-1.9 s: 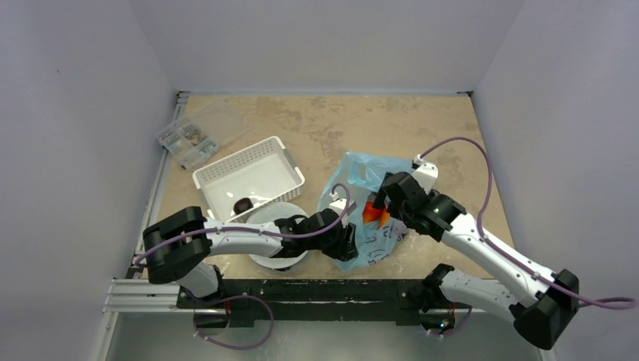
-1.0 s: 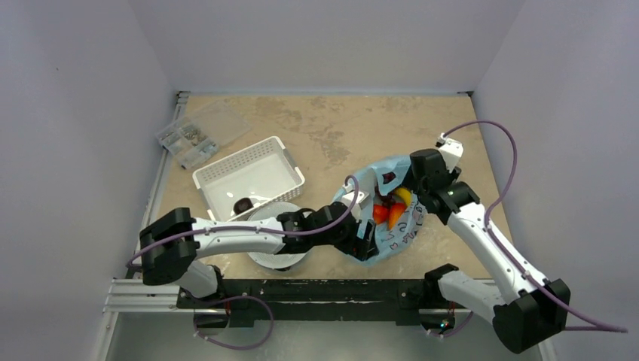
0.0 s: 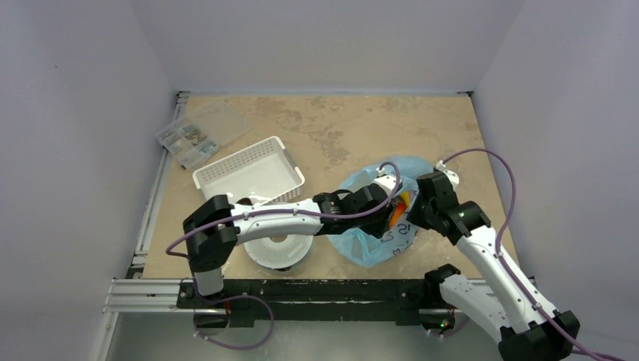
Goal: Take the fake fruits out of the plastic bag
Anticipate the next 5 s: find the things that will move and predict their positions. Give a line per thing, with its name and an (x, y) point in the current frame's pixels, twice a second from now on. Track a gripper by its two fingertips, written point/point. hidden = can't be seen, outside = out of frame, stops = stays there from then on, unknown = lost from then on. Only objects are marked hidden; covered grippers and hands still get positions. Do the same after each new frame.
red pear: hidden hidden hidden hidden hidden (386, 199) (341, 189) (271, 169) (261, 160) (268, 170) (271, 171)
bunch of dark red grapes: hidden (384, 187) (384, 186) (384, 187) (387, 192) (391, 199) (386, 198) stops
robot's left gripper: (378, 221)/(387, 227) (383, 213)/(392, 219) (378, 208)/(392, 217) (378, 206)/(390, 214) (376, 207)/(388, 215) (377, 190)/(390, 198) (329, 190)/(342, 197) (248, 165)/(264, 165) (250, 148)/(264, 147) (260, 164)/(272, 162) (255, 165)/(281, 159)

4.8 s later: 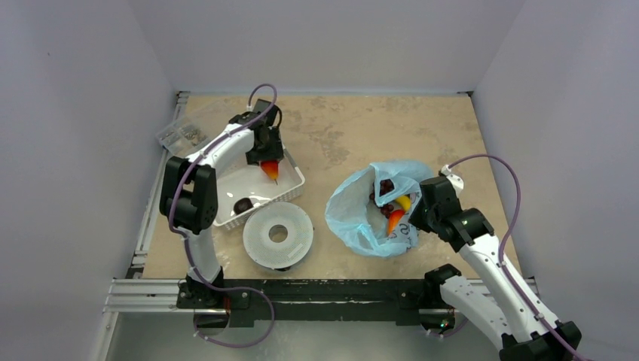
light blue plastic bag: (378, 207) (378, 207) (375, 205) (370, 192) (375, 194) (379, 198) (378, 200) (373, 210) (375, 207) stops
red-orange mango: (394, 221) (394, 221) hidden (366, 217) (368, 222) (370, 221) (369, 223) (372, 228) (370, 228) (370, 229) (370, 219)
yellow banana: (402, 202) (402, 202) hidden hidden (383, 214) (386, 214) (387, 216) (384, 227) stops
bunch of dark red grapes: (384, 199) (384, 198) (381, 195) (371, 194) (373, 195) (373, 196) hidden hidden hidden (374, 193) hidden
robot's left gripper: (260, 164)/(277, 161) (252, 155)/(280, 149) (298, 183)/(319, 185) (325, 197)/(344, 203) (350, 201)/(367, 209) (341, 183)/(356, 188) (368, 219)/(374, 221) (354, 244)/(358, 245) (368, 218)/(384, 226) (367, 224)/(380, 232) (368, 213)/(380, 219)
robot's right gripper: (412, 217)/(412, 217) (412, 216)/(412, 216) (392, 207)/(392, 207) (372, 197)/(372, 197) (388, 219)/(388, 219) (398, 222)/(398, 222) (397, 224)/(397, 224) (397, 237)/(397, 237) stops

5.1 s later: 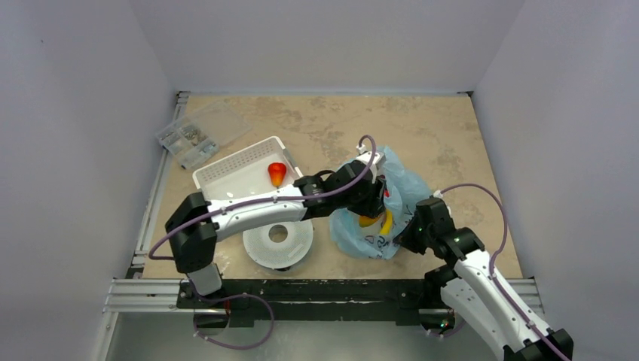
red-orange mango: (370, 214) (367, 208) (332, 198) (262, 159) (266, 171) (261, 174) (255, 182) stops
robot's left gripper: (370, 203)/(383, 209) (366, 201)/(376, 202) (328, 195)/(336, 197) (254, 149)/(270, 150) (261, 164)/(274, 164) (256, 169)/(269, 170) (249, 169)/(272, 171) (287, 160)/(306, 166) (356, 190)/(370, 203) (376, 207)/(385, 213) (383, 222)/(389, 226)
robot's right gripper: (395, 240)/(395, 240) (393, 239)/(393, 239) (393, 236)/(393, 236) (395, 225)/(395, 225) (396, 227)/(396, 227) (396, 227)/(396, 227) (397, 226)/(397, 226) (398, 221)/(398, 221) (398, 220)/(398, 220) (401, 217)/(401, 217) (404, 217)/(404, 217)

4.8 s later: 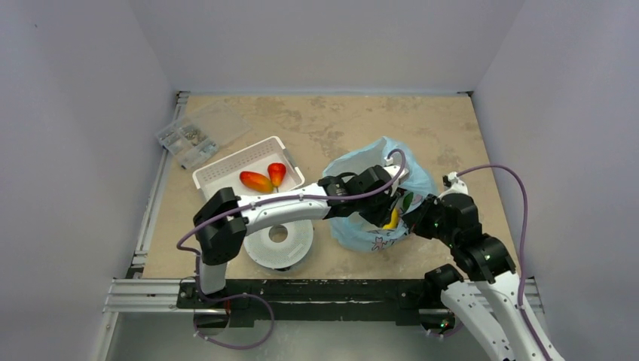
yellow banana: (391, 216) hidden hidden (385, 214) (387, 209) (391, 199) (319, 177) (238, 157) (235, 168) (230, 182) (230, 183)
robot's left gripper: (383, 216)/(389, 220) (381, 227)/(394, 235) (382, 227)/(394, 234) (379, 223)/(387, 227) (385, 206)/(393, 210) (387, 205)/(394, 209) (362, 207)/(369, 213) (246, 161)/(256, 162) (235, 179)/(243, 174) (245, 185)/(247, 176) (239, 179)/(237, 172)

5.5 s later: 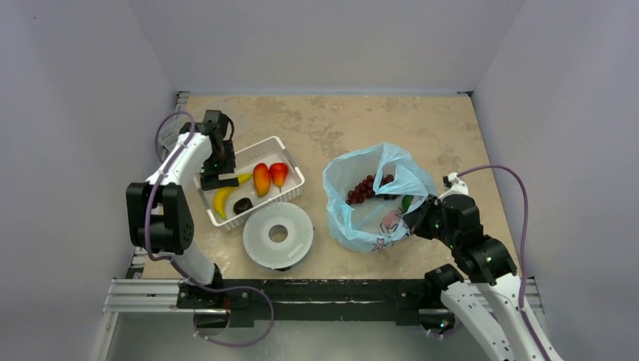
robot's left gripper: (237, 186)/(233, 161) (244, 187)/(253, 159) (292, 196)/(312, 189) (360, 222)/(377, 240) (356, 228)/(371, 238) (347, 228)/(368, 239) (363, 200)/(380, 211) (356, 188)/(376, 200) (356, 188)/(372, 198) (362, 192)/(362, 193) (369, 181)/(369, 181)
robot's right gripper: (404, 217)/(404, 217) (404, 217)/(404, 217) (396, 234)/(396, 234) (389, 233)/(389, 233) (392, 224)/(392, 224) (396, 226)/(396, 226) (397, 226)/(397, 226) (397, 225)/(397, 225) (398, 224)/(398, 224) (405, 224)/(405, 224) (414, 228)/(414, 228)

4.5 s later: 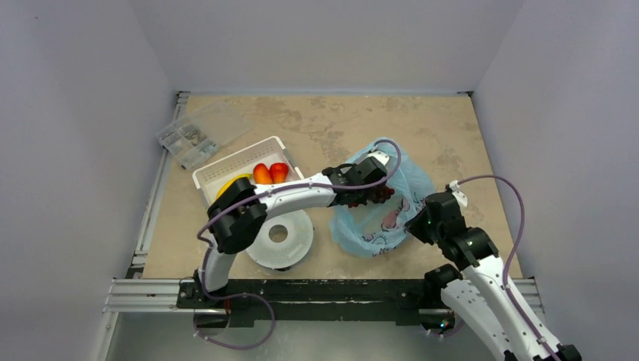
light blue plastic bag: (380, 200) (375, 203) (372, 200) (372, 199) (372, 198) (372, 198) (372, 198) (372, 197) (371, 190) stops
bunch of dark red grapes: (374, 195) (370, 184) (375, 189) (288, 166) (249, 177) (237, 186) (241, 180) (243, 177) stops
robot's left gripper: (361, 191)/(361, 192) (370, 182)/(371, 182) (372, 187)/(372, 187) (280, 166)/(280, 167) (233, 168)/(234, 169) (232, 179)/(236, 180) (207, 174)/(239, 177) (246, 178)/(276, 183) (326, 186)/(345, 196) (364, 204)/(372, 210) (357, 186)/(376, 197)
robot's right gripper: (406, 224)/(406, 224) (414, 228)/(414, 228) (413, 224)/(413, 224) (412, 223)/(412, 223) (412, 223)/(412, 223) (411, 223)/(411, 223) (410, 223)/(410, 223) (408, 222)/(408, 222) (397, 215)/(397, 215) stops

